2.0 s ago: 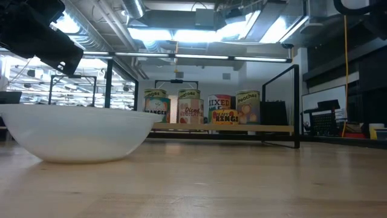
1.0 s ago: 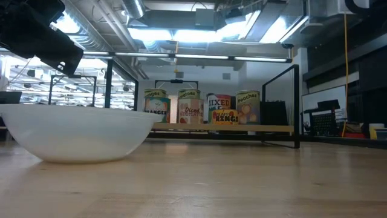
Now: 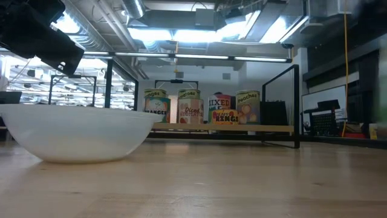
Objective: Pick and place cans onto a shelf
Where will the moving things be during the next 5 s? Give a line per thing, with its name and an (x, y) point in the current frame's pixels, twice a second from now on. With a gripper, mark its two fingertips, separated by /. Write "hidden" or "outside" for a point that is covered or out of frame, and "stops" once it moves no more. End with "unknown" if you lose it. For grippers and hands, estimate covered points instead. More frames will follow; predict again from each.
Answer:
green pears can: (385, 88) (317, 75) (250, 62) (259, 85) (264, 100) (262, 101) stops
robot's left gripper: (81, 53)/(73, 48) (81, 53)/(73, 48) (81, 53)/(73, 48) (80, 54)/(73, 49) (80, 54)/(73, 49) (80, 54)/(73, 49) (80, 54)/(73, 49) (80, 54)/(73, 49) (80, 54)/(73, 49) (85, 39)/(77, 33) outside
robot's right gripper: outside (306, 12)/(306, 12) (264, 37)/(264, 37) (279, 71)/(279, 71) (273, 82)/(273, 82) (271, 83)/(271, 83) (270, 83)/(270, 83) (268, 83)/(268, 83) (269, 83)/(268, 84) (255, 70)/(254, 71) outside

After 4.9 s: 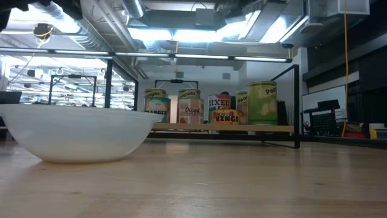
robot's left gripper: outside outside outside outside outside outside outside outside outside outside (89, 9)/(85, 7)
robot's right gripper: (240, 13)/(239, 16) outside outside (330, 1)/(325, 6) (336, 2)/(330, 7) (319, 23)/(314, 26) (312, 46)/(307, 49) (313, 38)/(308, 41) (311, 54)/(307, 56) (307, 56)/(304, 58) (307, 56)/(304, 58)

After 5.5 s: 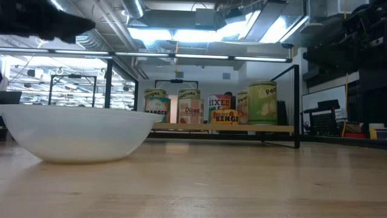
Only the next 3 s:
robot's left gripper: (94, 21)/(90, 19) (98, 52)/(94, 50) stops

